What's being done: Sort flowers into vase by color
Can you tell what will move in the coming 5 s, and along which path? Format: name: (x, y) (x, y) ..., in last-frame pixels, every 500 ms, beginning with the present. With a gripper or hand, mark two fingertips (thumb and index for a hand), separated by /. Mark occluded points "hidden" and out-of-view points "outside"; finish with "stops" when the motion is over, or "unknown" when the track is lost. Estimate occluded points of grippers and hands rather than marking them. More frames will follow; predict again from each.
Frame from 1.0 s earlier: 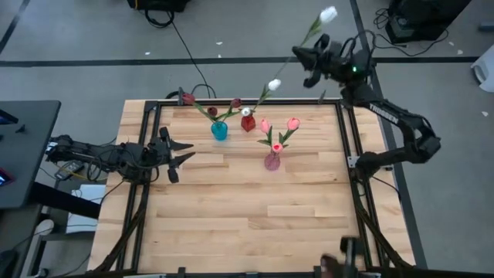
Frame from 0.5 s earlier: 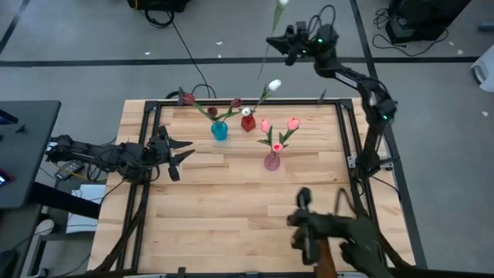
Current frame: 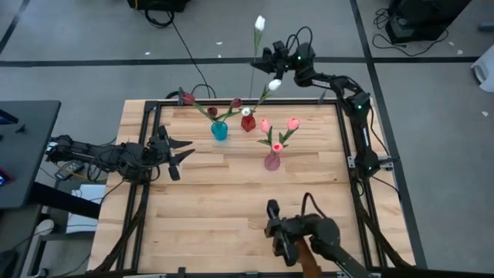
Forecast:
white tulip with long stem: (255, 52) (249, 69) (249, 76) (249, 86) (246, 94) (248, 99) (252, 98) (255, 96) stops
white tulip with green leaves: (264, 97) (263, 102) (265, 107) stops
hand on the right: (293, 246)/(299, 237) (286, 256)/(296, 247) (287, 258)/(297, 249) (284, 265)/(295, 256) (279, 269)/(290, 260) (279, 271)/(292, 263) (283, 270)/(294, 261) (292, 264)/(301, 255) (306, 254)/(315, 245) (317, 247)/(325, 238) outside
robot's left gripper: (192, 143)/(194, 149) (192, 143)/(195, 150) (192, 143)/(195, 150) (192, 143)/(195, 150) (192, 143)/(194, 150) (192, 143)/(194, 150) (192, 142)/(194, 149) (192, 142)/(194, 149) (191, 141)/(194, 148) (187, 135)/(190, 141) (182, 134)/(185, 141)
robot's right gripper: (251, 64)/(251, 64) (246, 80)/(246, 79) (246, 85)/(246, 85) (247, 94)/(247, 94) (245, 102)/(244, 102) (247, 110)/(247, 110) (248, 111)/(247, 110) (255, 108)/(250, 104) (265, 93)/(261, 89) (280, 53)/(278, 46) (277, 72)/(278, 65)

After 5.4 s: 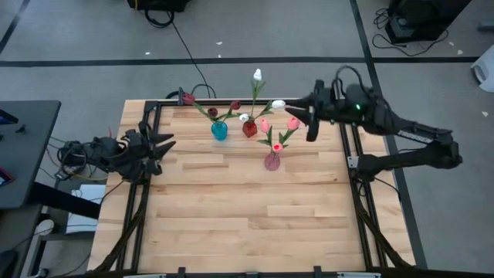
robot's left gripper: (173, 135)/(175, 141) (177, 139)/(178, 146) (183, 147)/(184, 154) (185, 147)/(186, 154) stops
robot's right gripper: (284, 109)/(285, 103) (294, 134)/(295, 129) (295, 151)/(295, 146) (297, 159)/(297, 156) stops

